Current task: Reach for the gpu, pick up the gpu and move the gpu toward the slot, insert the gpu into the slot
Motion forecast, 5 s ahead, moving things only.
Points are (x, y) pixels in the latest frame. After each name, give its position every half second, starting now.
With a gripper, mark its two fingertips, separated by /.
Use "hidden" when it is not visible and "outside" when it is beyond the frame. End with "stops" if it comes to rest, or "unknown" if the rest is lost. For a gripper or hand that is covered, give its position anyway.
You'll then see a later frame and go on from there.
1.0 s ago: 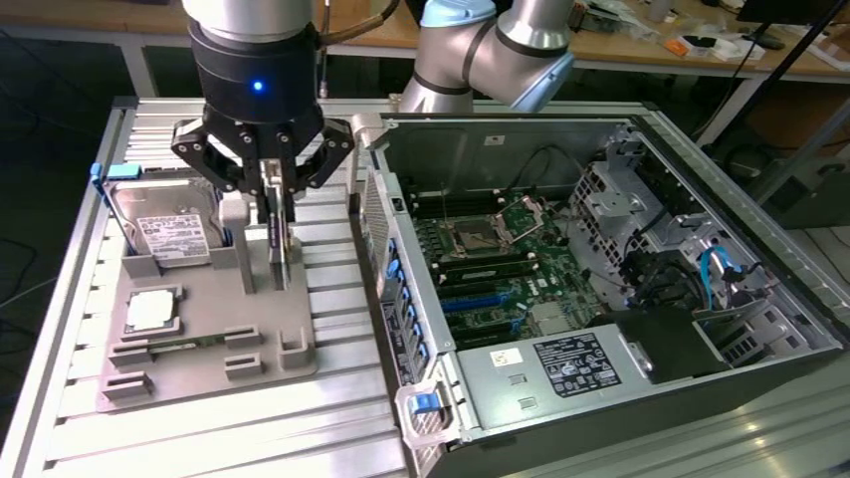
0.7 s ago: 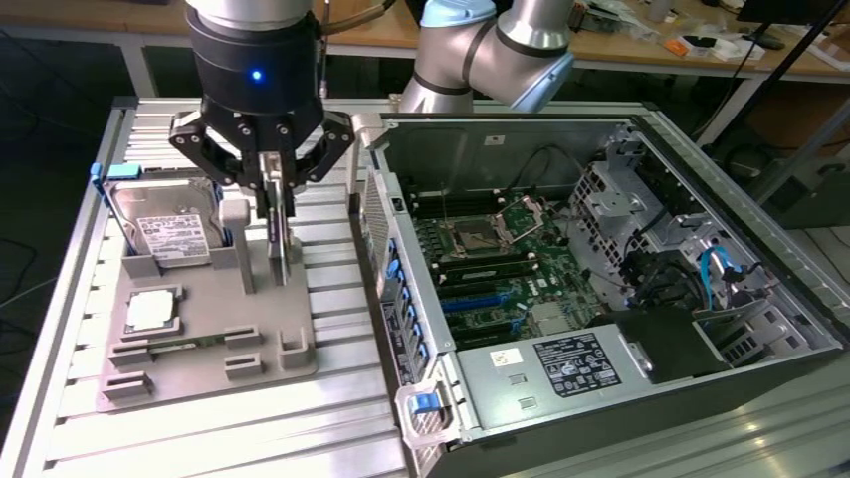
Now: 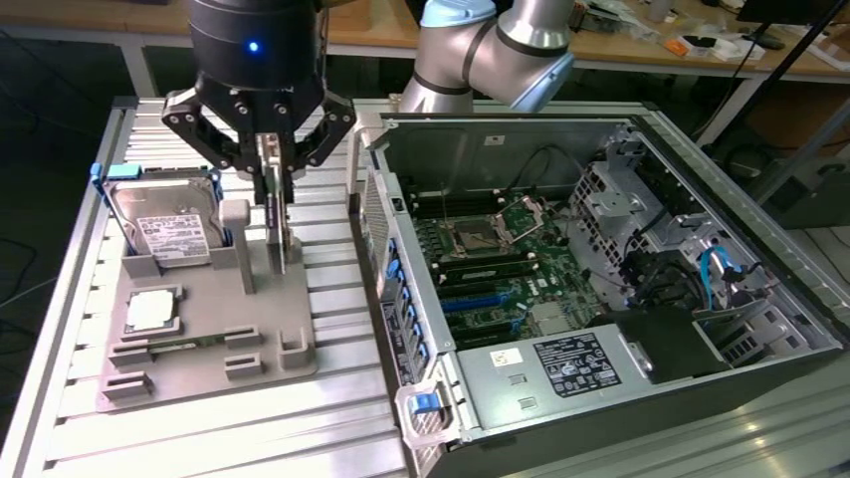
graphics card: (275, 202) (273, 190) (272, 178) (270, 164) (274, 155) (284, 155) (294, 155) (309, 155) (328, 155) (347, 154) (365, 154)
gripper: (285, 193)/(265, 195) (284, 183)/(263, 184) (283, 172)/(262, 173) (282, 159)/(260, 160) (281, 152)/(259, 153) (284, 152)/(262, 153) (300, 151)/(279, 152) (317, 151)/(296, 152) (331, 150)/(310, 151) (354, 149)/(334, 150) (375, 148)/(355, 149)

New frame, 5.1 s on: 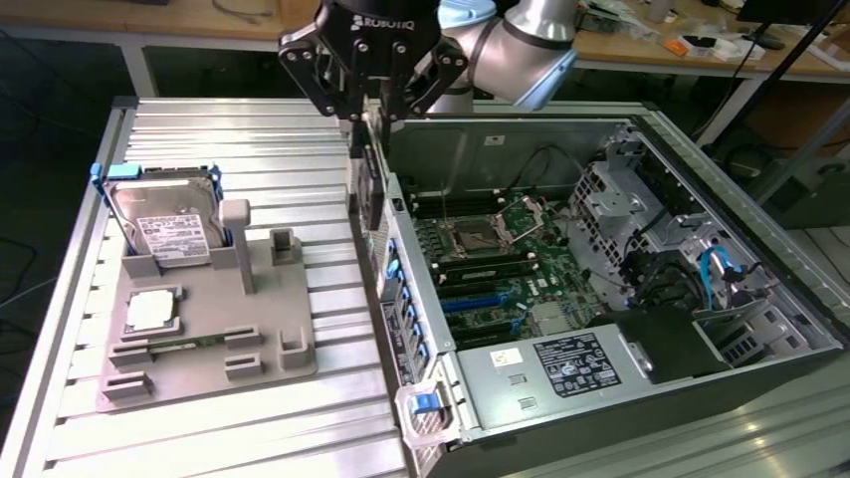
graphics card: (369, 154) (387, 154) (404, 153) (422, 153) (436, 154) (450, 155) (464, 156) (478, 157) (490, 158) (497, 159) (501, 159)
gripper: (379, 148)/(359, 149) (398, 148)/(378, 149) (414, 147)/(395, 148) (428, 147)/(410, 148) (442, 147)/(424, 148) (454, 147)/(436, 147) (466, 147)/(448, 147) (482, 146)/(465, 147) (497, 145)/(480, 146) (502, 145)/(486, 147) (505, 145)/(490, 148)

